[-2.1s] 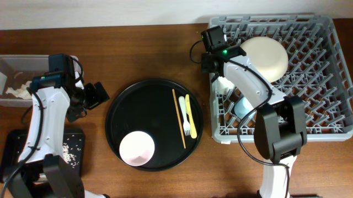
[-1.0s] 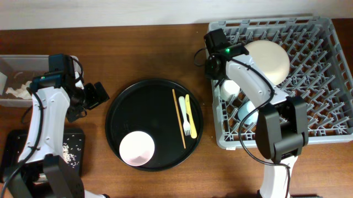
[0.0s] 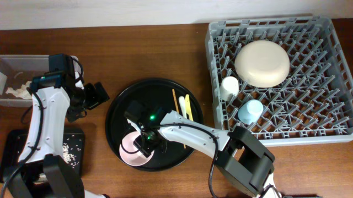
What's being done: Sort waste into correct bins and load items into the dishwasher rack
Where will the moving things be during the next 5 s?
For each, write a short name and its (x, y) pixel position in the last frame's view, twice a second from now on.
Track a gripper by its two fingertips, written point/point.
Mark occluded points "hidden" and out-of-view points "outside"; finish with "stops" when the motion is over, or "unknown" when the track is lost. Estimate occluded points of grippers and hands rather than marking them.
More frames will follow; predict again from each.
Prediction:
small pink bowl: (137, 148) (137, 148) (137, 148) (135, 144) hidden (328, 44) (334, 57) (318, 60) (300, 72) (299, 78) (299, 78)
robot's right gripper: (142, 152)/(155, 141) (144, 144)/(154, 135) (146, 139)/(150, 136) (147, 132)/(148, 132) outside (343, 33)/(343, 33) (350, 51)/(350, 51) (326, 50)/(327, 49) (283, 48)/(300, 37) (191, 98)/(214, 94) (170, 122)/(185, 118)

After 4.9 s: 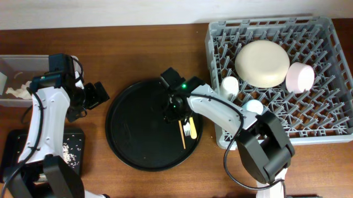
white plastic fork: (185, 116) (185, 116) (184, 116) (184, 116) (184, 116) (184, 117) (184, 116) (185, 116) (195, 112) (239, 107) (291, 106)
robot's right gripper: (167, 119)/(183, 115) (174, 119)/(186, 116) (179, 118)/(188, 116) (179, 120)/(189, 117) (168, 120)/(190, 117) (182, 119)/(188, 118) (182, 117)/(187, 116) (182, 118)/(187, 117) (184, 116)/(185, 116) (259, 104)/(259, 104) (296, 108)/(296, 108)

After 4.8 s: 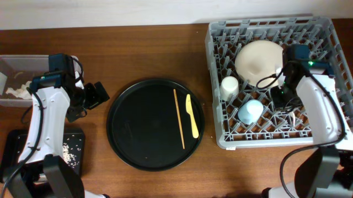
white plastic fork: (290, 106) (292, 105) (288, 104) (285, 104) stops
robot's right gripper: (287, 106)/(287, 106) (289, 105)/(289, 105) (273, 93)/(286, 94) (178, 108)/(183, 107) (173, 118)/(180, 116) (177, 121)/(182, 120) (176, 121)/(183, 120) (175, 119)/(182, 118) (176, 116)/(183, 114) (177, 118)/(181, 117) (178, 117)/(179, 117)

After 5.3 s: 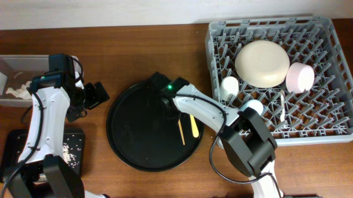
wooden chopstick: (178, 115) (270, 101) (293, 116) (291, 120) (291, 120) (289, 117) (287, 115) (287, 114) stops
robot's right gripper: (178, 114)/(178, 114) (266, 92)/(266, 92) (292, 113)/(292, 113) (293, 118)/(293, 118) (290, 116)/(290, 116) (289, 119)/(289, 119) (286, 114)/(286, 114) (283, 109)/(297, 108) (263, 90)/(265, 91) (191, 99)/(192, 99) (187, 95)/(189, 95)

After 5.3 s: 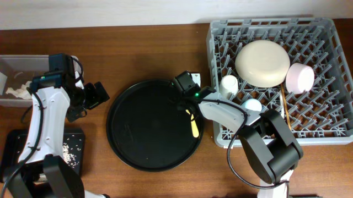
yellow plastic knife: (192, 115) (192, 115) (190, 115) (216, 119) (274, 126) (277, 123) (280, 119) stops
robot's right gripper: (188, 99)/(191, 99) (186, 100)/(193, 101) (188, 100)/(190, 100) (186, 102)/(187, 102) (288, 99)/(289, 99) (286, 95)/(286, 95) (280, 89)/(287, 88) (291, 132)/(291, 133) (290, 152)/(290, 152) (283, 146)/(283, 146) (285, 142)/(285, 142)

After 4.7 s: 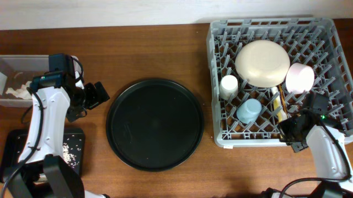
robot's right gripper: (286, 137)/(286, 137) (289, 145)/(289, 145) (284, 142)/(285, 142) (292, 143)/(292, 143) (294, 146)/(294, 146) (292, 137)/(292, 137) (282, 101)/(309, 110) (280, 105)/(307, 115) (281, 105)/(308, 114) (261, 121)/(295, 115) (253, 126)/(286, 119)

